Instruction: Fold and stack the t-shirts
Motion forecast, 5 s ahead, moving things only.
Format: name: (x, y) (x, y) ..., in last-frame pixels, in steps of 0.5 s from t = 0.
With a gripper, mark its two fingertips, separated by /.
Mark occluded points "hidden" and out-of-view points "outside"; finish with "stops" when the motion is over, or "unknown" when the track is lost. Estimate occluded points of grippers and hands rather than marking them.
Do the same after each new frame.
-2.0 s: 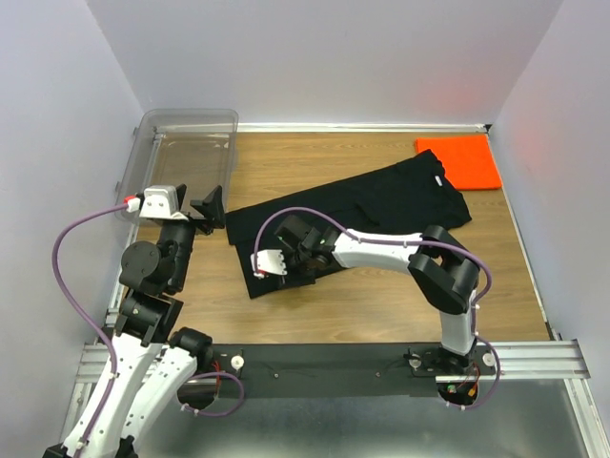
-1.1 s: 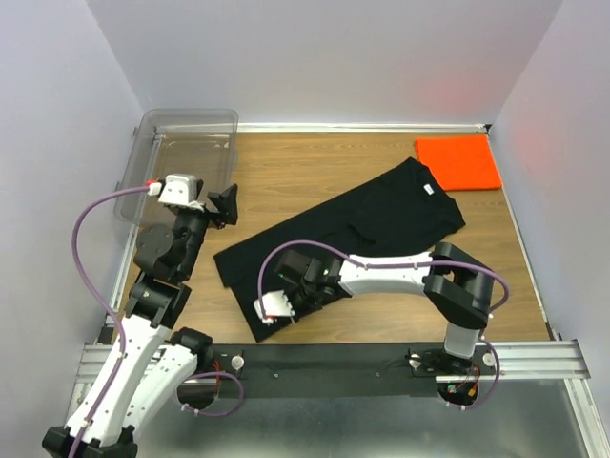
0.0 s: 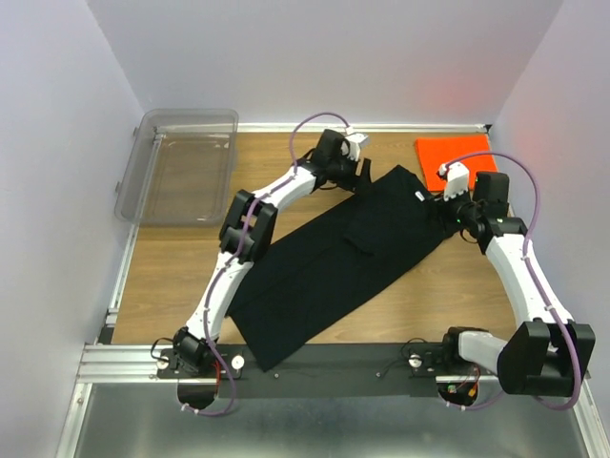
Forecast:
black t-shirt: (334, 263) (334, 263) (334, 263) (323, 263) (304, 255) (299, 244) (299, 244) (299, 244) (313, 233) (316, 229) (317, 227)
robot's left gripper: (356, 183)/(371, 189) (357, 185)/(370, 191) (364, 193)/(367, 194) (347, 191)/(347, 191) (306, 177)/(306, 177) (291, 167)/(304, 165) (261, 99)/(280, 101) (243, 163)/(263, 166) (237, 174)/(258, 177) (225, 195)/(255, 194) (217, 252)/(241, 235)
robot's right gripper: (425, 221)/(444, 213) (423, 220)/(443, 213) (423, 220)/(442, 213) (424, 220)/(443, 212) (423, 220)/(442, 212) (404, 183)/(419, 184) (384, 160)/(393, 165) (389, 163)/(389, 163) (398, 139)/(398, 139) (399, 137)/(419, 138) (333, 325)/(321, 298)

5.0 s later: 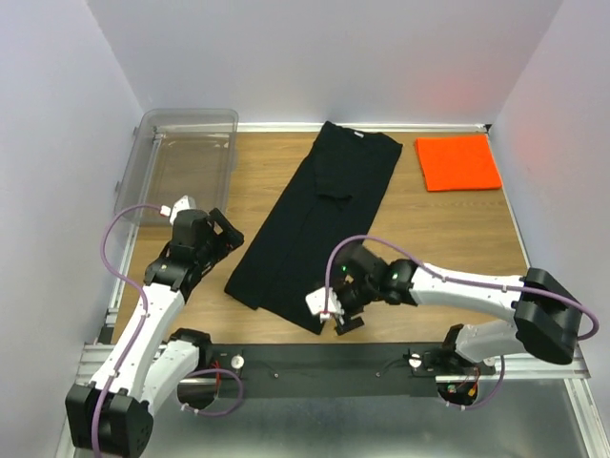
black t-shirt: (317, 227) (317, 227) (317, 227) (317, 227) (317, 227) (317, 227) (318, 227) (320, 226) (321, 225) (323, 222) (328, 213)
robot's left gripper: (217, 252)/(241, 235) (228, 288)/(245, 271) (231, 295)/(250, 277) (236, 299)/(253, 284) (241, 300)/(259, 285) (239, 302)/(258, 286) (239, 309)/(257, 295) (255, 294)/(255, 294) (255, 290)/(255, 290) (257, 289)/(257, 289) (263, 277)/(263, 277)
robot's right gripper: (333, 326)/(321, 298) (320, 328)/(308, 301) (318, 321)/(309, 293) (318, 317)/(310, 289) (318, 316)/(310, 288) (317, 322)/(307, 294) (314, 328)/(305, 301) (313, 325)/(304, 297) (312, 335)/(303, 310) (303, 321)/(303, 318) (306, 300)/(306, 300)

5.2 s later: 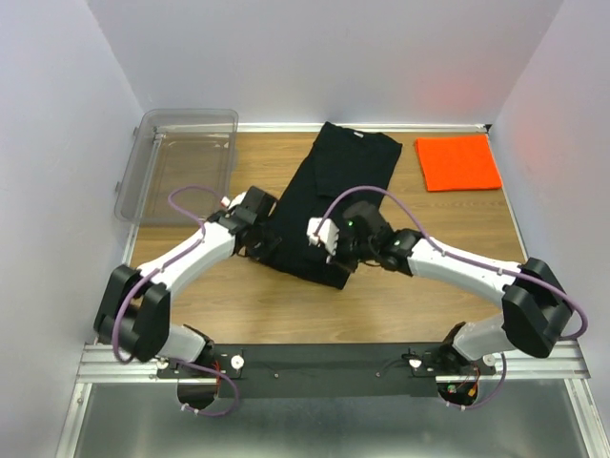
black t-shirt: (331, 208) (334, 195) (335, 189) (335, 189) (335, 188) (335, 187) stops
robot's left gripper: (275, 250)/(275, 250) (307, 188)/(307, 188) (310, 178)/(310, 178) (314, 177)/(314, 177) (315, 173)/(315, 173) (318, 172)/(318, 172) (319, 167)/(320, 166) (294, 140)/(314, 133) (269, 225)/(288, 214) (274, 216)/(292, 204) (284, 211)/(285, 210)
robot's right gripper: (326, 262)/(326, 262) (357, 211)/(357, 211) (362, 199)/(362, 199) (364, 197)/(364, 197) (365, 194)/(365, 194) (369, 192)/(369, 192) (369, 191)/(372, 188) (374, 182)/(385, 173) (341, 263)/(343, 242) (345, 251)/(351, 232) (348, 242)/(350, 237)

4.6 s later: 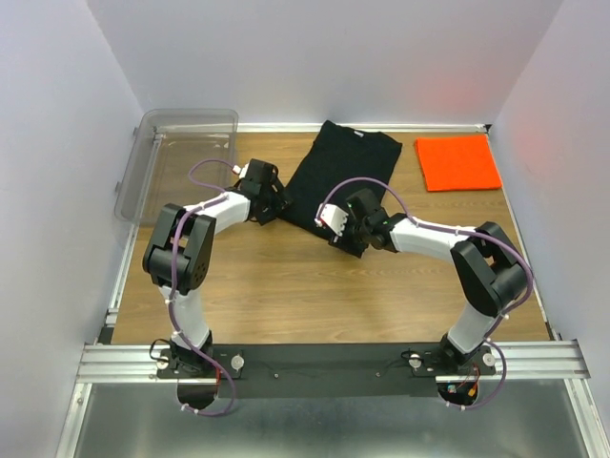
black t-shirt: (337, 185) (340, 189) (343, 223) (347, 232) (357, 211) (368, 194) (368, 192) (369, 190) (371, 189) (372, 189) (376, 188)
robot's left gripper: (276, 216)/(292, 204) (284, 211)/(284, 211) (287, 275)/(287, 275) (293, 249)/(293, 249) (348, 146)/(348, 146) (353, 159)/(353, 159) (360, 150)/(360, 150) (363, 148)/(363, 148) (332, 118)/(348, 113) (341, 172)/(348, 172) (345, 185)/(352, 185)
robot's right gripper: (346, 248)/(352, 231) (349, 241)/(349, 241) (344, 302)/(344, 302) (353, 291)/(353, 291) (389, 208)/(389, 208) (398, 205)/(398, 205) (405, 195)/(405, 195) (408, 198)/(408, 198) (411, 192)/(426, 187) (376, 169)/(376, 169) (360, 160)/(362, 160)

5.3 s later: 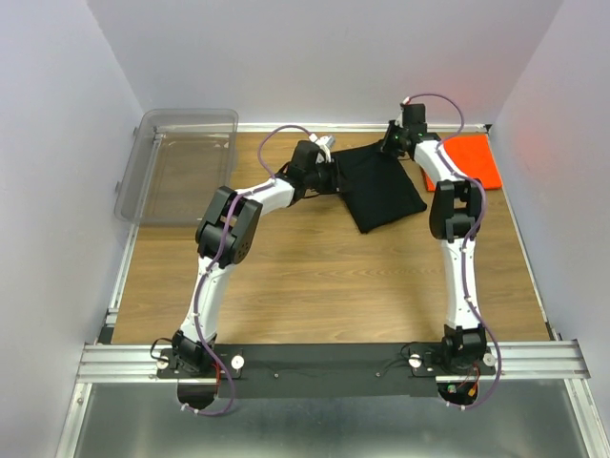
robot's left gripper: (345, 188)/(352, 188) (348, 177)/(356, 176) (350, 174)/(357, 173) (354, 166)/(361, 164) (343, 160)/(348, 157) (337, 152)/(343, 148) (332, 157)/(337, 154) (330, 149)/(336, 146) (340, 144)/(346, 143) (351, 158)/(356, 155) (345, 157)/(348, 153)
robot's right gripper: (378, 151)/(379, 151) (389, 142)/(392, 143) (399, 148)/(401, 148) (400, 190)/(400, 190) (422, 201)/(422, 201) (412, 154)/(412, 154) (381, 147)/(382, 148) (384, 144)/(386, 146) (362, 183)/(362, 183) (362, 204)/(362, 204) (364, 211)/(364, 211)

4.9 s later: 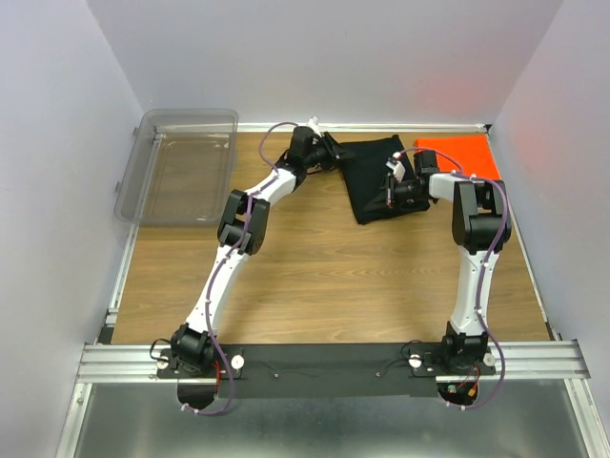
black t-shirt: (382, 179) (382, 179) (379, 179) (379, 179) (378, 179) (373, 179) (365, 194) (364, 197) (366, 196) (342, 207) (358, 219)
robot's left gripper: (348, 158)/(351, 154) (342, 157)/(346, 153) (294, 91)/(314, 90) (246, 164)/(268, 166) (234, 192)/(255, 196) (246, 203)/(266, 206) (285, 209)/(303, 212) (306, 189)/(325, 188) (322, 176)/(326, 175) (294, 199)/(294, 199) (310, 238)/(323, 232)
robot's right gripper: (363, 211)/(363, 211) (364, 203)/(367, 206) (384, 203)/(401, 206) (398, 213)/(412, 230) (404, 209)/(406, 211) (398, 210)/(398, 210) (392, 227)/(395, 228) (402, 230)/(416, 236) (410, 224)/(425, 226) (409, 226)/(420, 228) (398, 240)/(410, 248)

